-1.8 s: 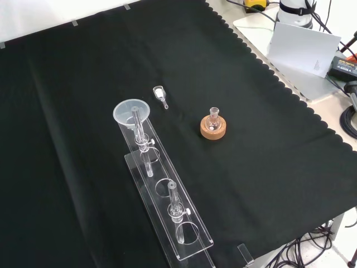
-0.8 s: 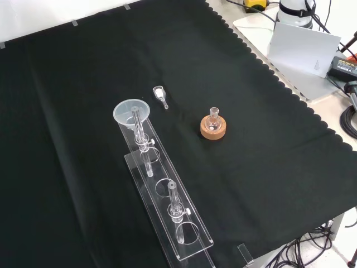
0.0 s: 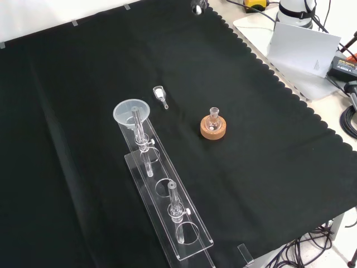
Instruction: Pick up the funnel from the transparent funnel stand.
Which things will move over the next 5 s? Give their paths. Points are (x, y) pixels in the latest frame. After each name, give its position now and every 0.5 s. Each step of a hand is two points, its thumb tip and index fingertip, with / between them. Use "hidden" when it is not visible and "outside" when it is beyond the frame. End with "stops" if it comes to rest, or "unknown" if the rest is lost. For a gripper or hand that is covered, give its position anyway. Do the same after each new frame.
five-fingered robot hand: (196, 12)/(136, 0) (190, 39)/(128, 23) (183, 65)/(121, 47) (170, 83)/(108, 64) (161, 100)/(99, 82) (156, 113)/(95, 98) (160, 118)/(100, 103) (164, 122)/(105, 110) (167, 126)/(109, 116) (167, 127)/(108, 120) (164, 126)/(105, 121)

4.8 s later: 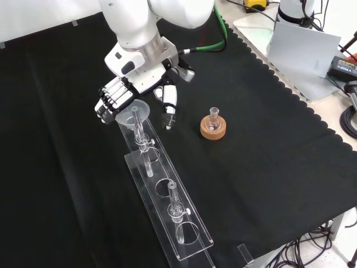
translucent plastic funnel: (132, 116) (132, 116) (132, 116) (132, 116) (132, 115) (132, 115) (132, 115) (132, 114) (131, 113) (129, 110) (130, 102)
five-fingered robot hand: (167, 127)/(108, 122) (162, 125)/(103, 121) (161, 125)/(104, 122) (162, 126)/(107, 124) (160, 126)/(107, 125) (157, 126)/(107, 125) (153, 124)/(105, 123) (151, 123)/(105, 121) (149, 121)/(105, 118) (147, 119)/(105, 114) (147, 112)/(105, 106)

